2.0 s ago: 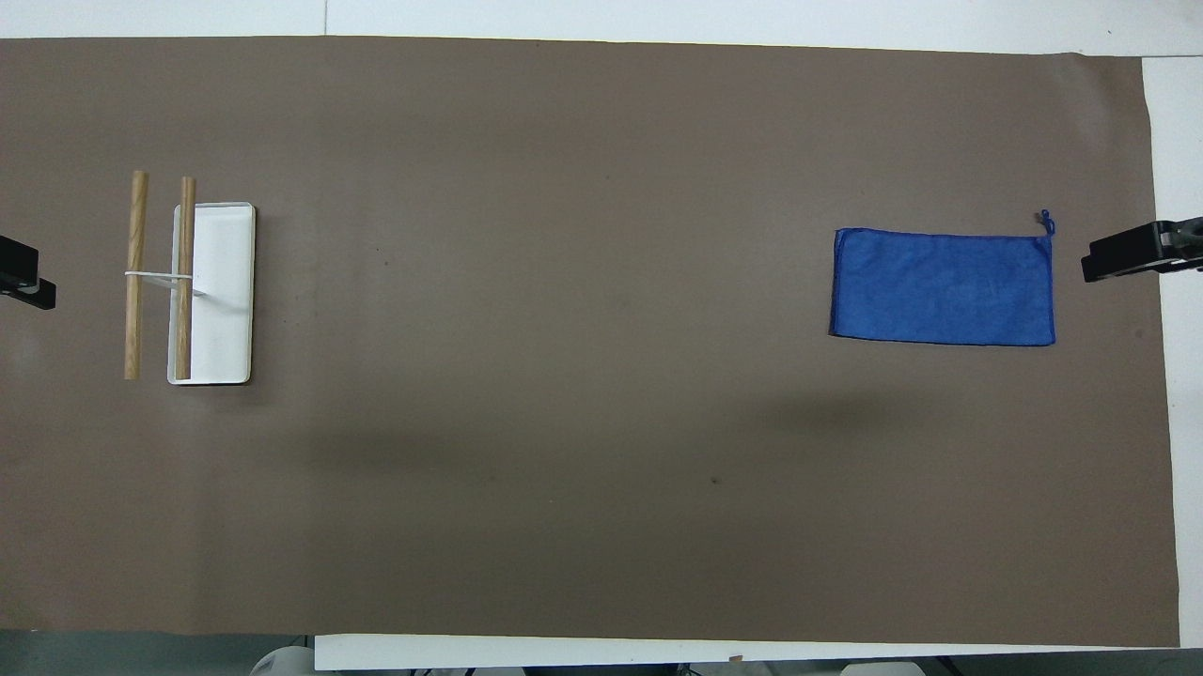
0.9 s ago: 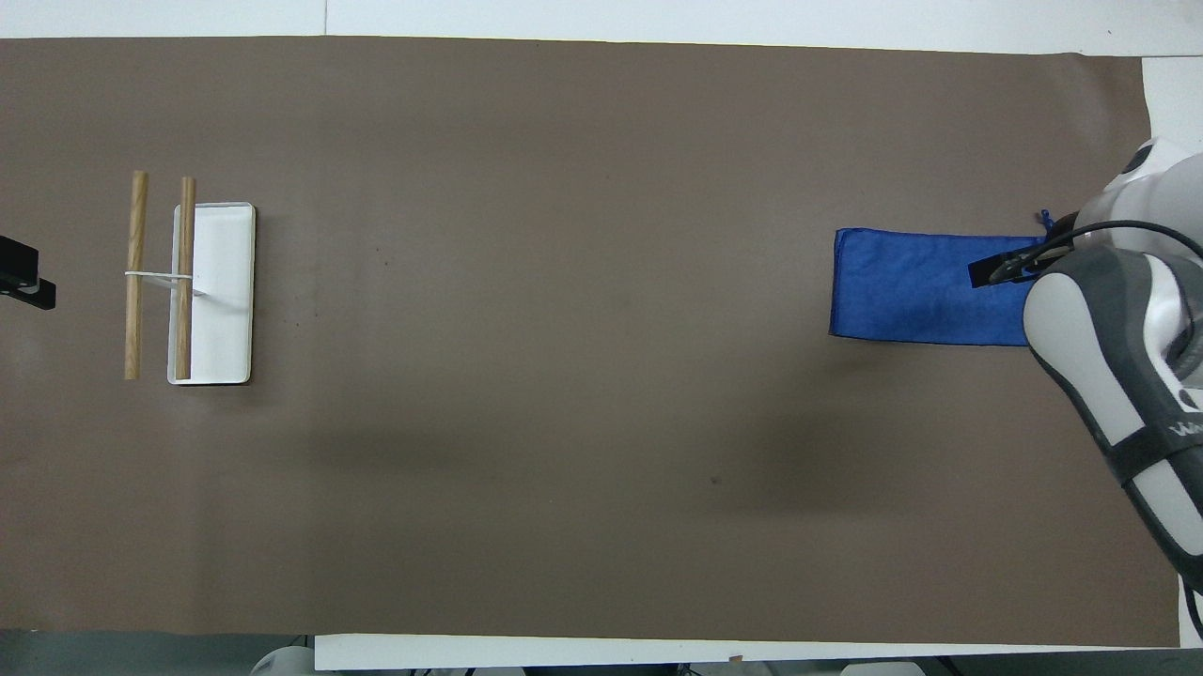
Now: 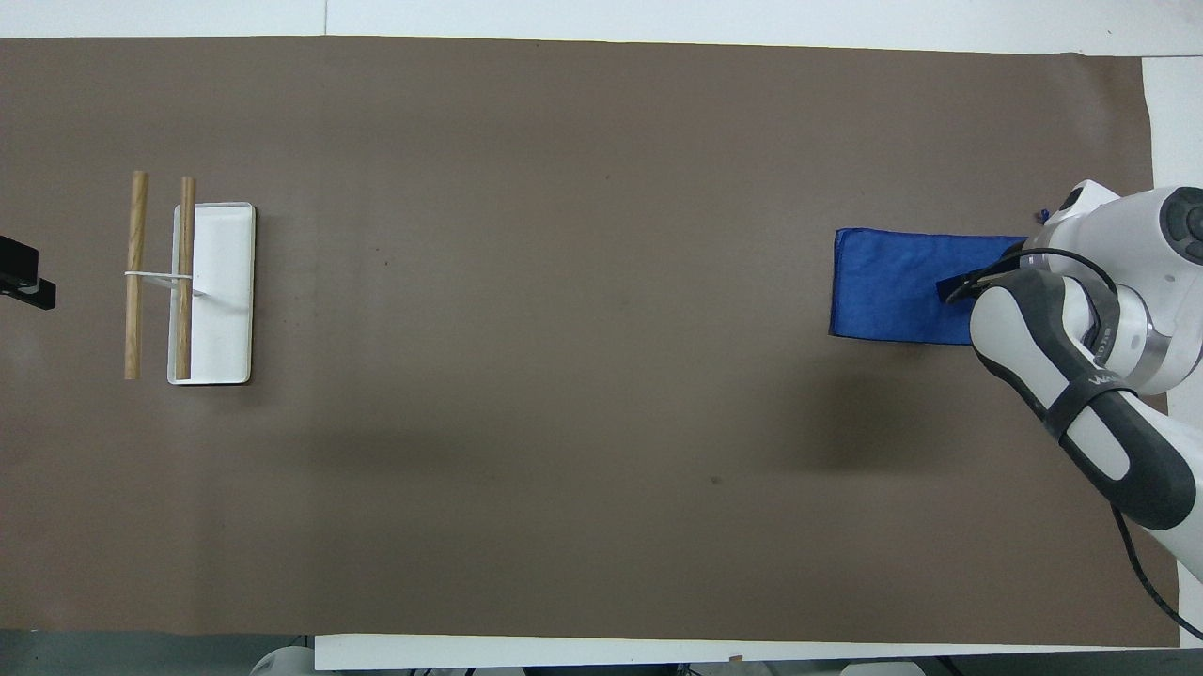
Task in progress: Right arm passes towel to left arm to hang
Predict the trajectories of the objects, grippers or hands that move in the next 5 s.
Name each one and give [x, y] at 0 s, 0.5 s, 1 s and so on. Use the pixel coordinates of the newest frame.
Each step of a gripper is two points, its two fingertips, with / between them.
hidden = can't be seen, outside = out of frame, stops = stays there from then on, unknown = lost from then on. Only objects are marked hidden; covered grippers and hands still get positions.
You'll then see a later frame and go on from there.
blue towel: [944, 287] [941, 287] [907, 291] [786, 323] [612, 325] [454, 320] [382, 315] stops
robot's left gripper: [41, 295]/outside [41, 295]/outside [41, 295]/outside [41, 295]/outside [55, 291]/outside [180, 240]/[141, 327] [283, 269]/[279, 358] [315, 274]/[326, 359] [322, 269]/[338, 332] [340, 298]/[341, 301] [341, 298]/[342, 300]
robot's right gripper: [1000, 281]/[941, 293] [978, 285]/[952, 291] [945, 289]/[942, 289] [822, 303]/[820, 302] [630, 295]/[628, 292] [481, 286]/[479, 283] [412, 277]/[410, 273] stops

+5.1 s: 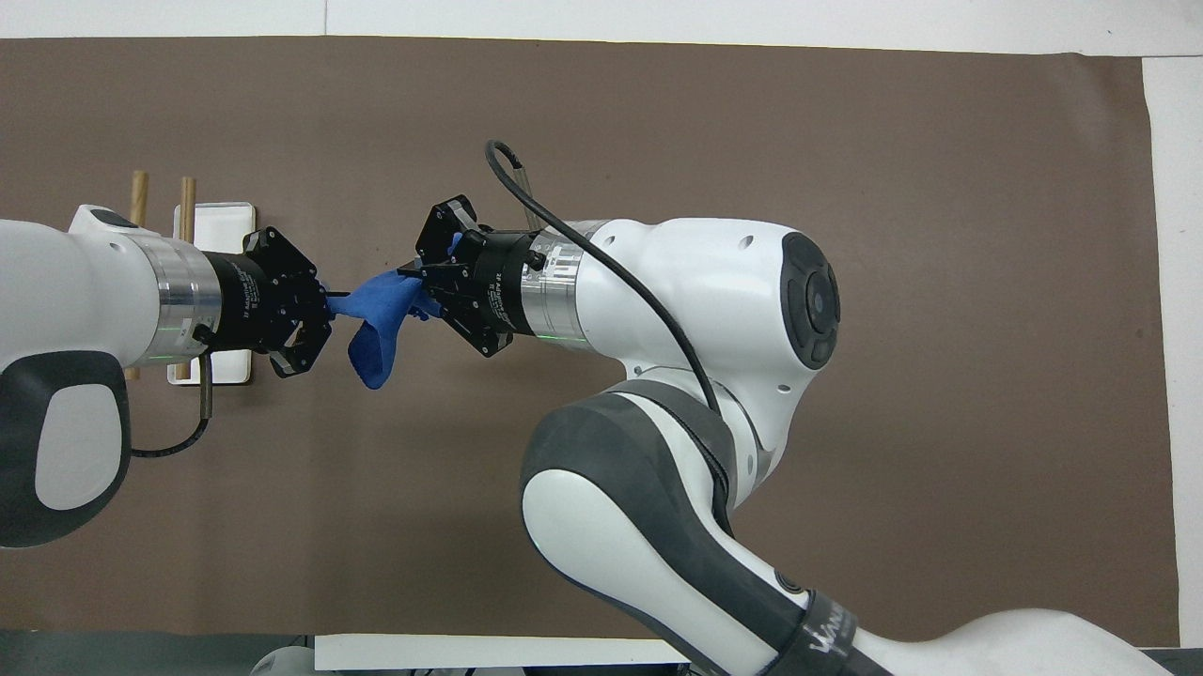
blue towel: [383, 315] [395, 327] [330, 319] [259, 292] [202, 255] [150, 234] [140, 225] [155, 239] [165, 245] [184, 250] [184, 250]
robot's left gripper: [341, 298]/[341, 300] [339, 297]/[339, 299] [261, 273]/[261, 274] [172, 250]/[172, 252] [112, 213]/[112, 215] [24, 174]/[24, 175] outside [31, 219]/[30, 220] [37, 244]/[36, 266] outside [41, 268]/outside
robot's right gripper: [408, 276]/[407, 272] [424, 302]/[399, 244] [552, 299]/[492, 250] [815, 266]/[748, 250] [1060, 245]/[987, 243] [1156, 236]/[1059, 229] [1154, 248]/[1057, 241] stops

